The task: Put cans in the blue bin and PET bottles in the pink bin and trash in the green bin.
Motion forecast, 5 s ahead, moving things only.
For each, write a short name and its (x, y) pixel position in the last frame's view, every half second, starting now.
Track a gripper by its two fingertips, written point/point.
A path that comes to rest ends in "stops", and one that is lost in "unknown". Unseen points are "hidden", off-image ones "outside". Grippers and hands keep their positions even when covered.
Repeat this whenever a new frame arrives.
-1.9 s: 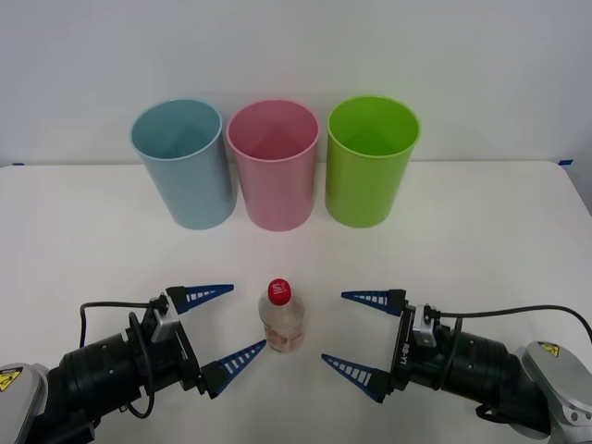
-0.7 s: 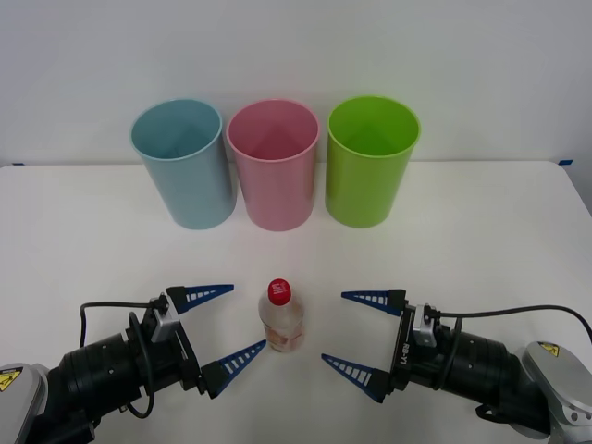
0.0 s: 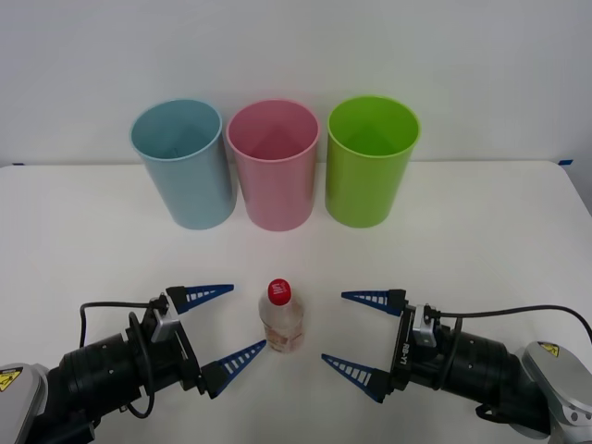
left gripper: (234, 287)/(266, 341) (209, 285)/(239, 340) (181, 288)/(209, 344) (153, 297)/(179, 357) (120, 316)/(148, 382) (98, 330)/(129, 400) (87, 340)/(120, 410) (75, 350)/(110, 421) (80, 346)/(114, 418) stops

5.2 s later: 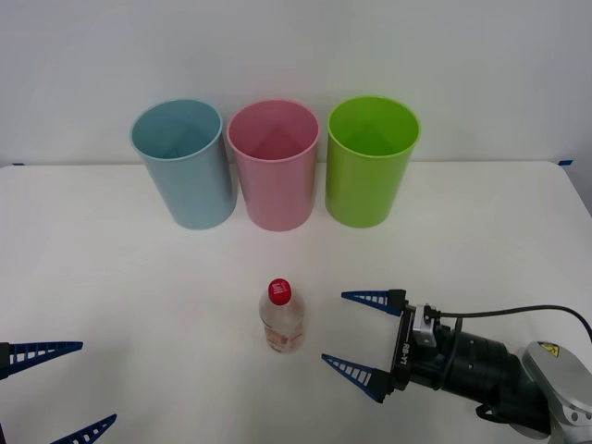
right gripper: (341, 294)/(322, 355) (341, 294)/(322, 355) (340, 296)/(320, 357) (338, 298)/(318, 359) (335, 300)/(315, 360) (322, 298)/(299, 358) (309, 296)/(283, 355) (301, 293)/(270, 350) (297, 289)/(263, 345) (295, 288)/(259, 343) (297, 290)/(261, 337)

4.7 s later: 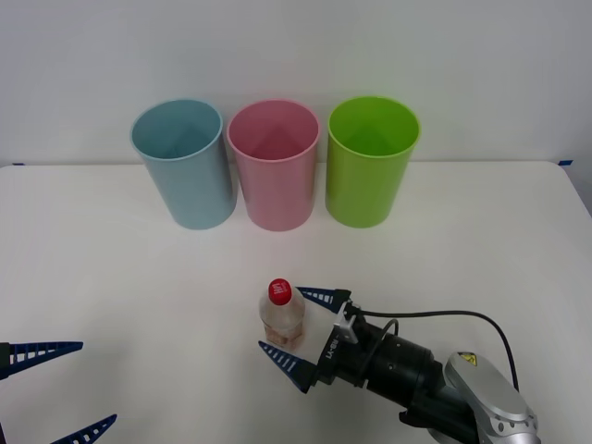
clear PET bottle with red cap: (281, 316) (283, 313) (285, 310) (291, 306) (307, 294) (309, 258) (312, 222) (299, 176) (271, 120) (255, 78) (254, 67)
right gripper: (295, 288)/(258, 342) (298, 291)/(263, 335) (300, 293)/(267, 328) (307, 290)/(271, 323) (325, 282)/(285, 312) (326, 249)/(283, 278) (328, 217)/(282, 244) (316, 174)/(268, 198) (288, 118)/(241, 140) (274, 75)/(225, 91) (273, 62)/(226, 75)

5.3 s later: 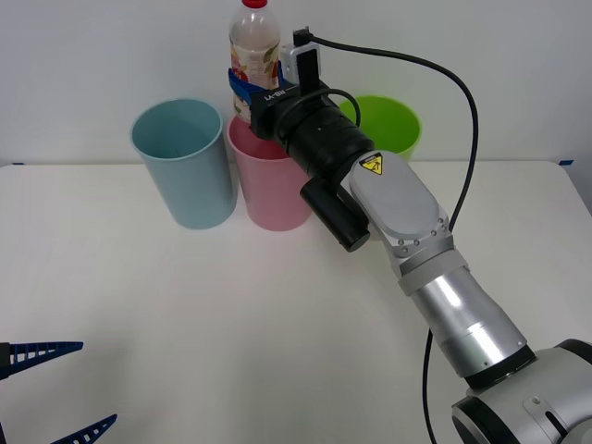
clear PET bottle with red cap: (254, 64) (262, 71) (272, 75) (271, 80) (272, 150) (267, 173) (270, 178) (272, 180) (267, 174) (265, 168) (267, 165)
right gripper: (274, 57)/(229, 68) (281, 72)/(238, 84) (290, 77)/(249, 90) (297, 75)/(246, 89) (306, 70)/(237, 93) (306, 70)/(238, 93) (311, 60)/(248, 88) (326, 60)/(269, 92) (378, 105)/(330, 148) (412, 174)/(376, 229) (427, 235)/(396, 298)

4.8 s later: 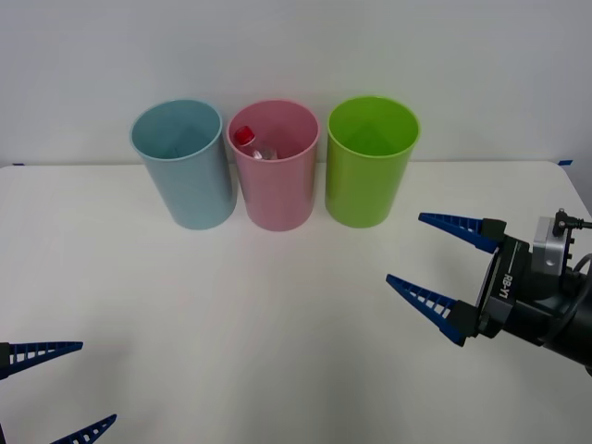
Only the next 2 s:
right gripper: (419, 216)/(387, 277) (437, 262)/(409, 327) (450, 286)/(426, 355) (452, 295)/(427, 362) (454, 304)/(428, 369)

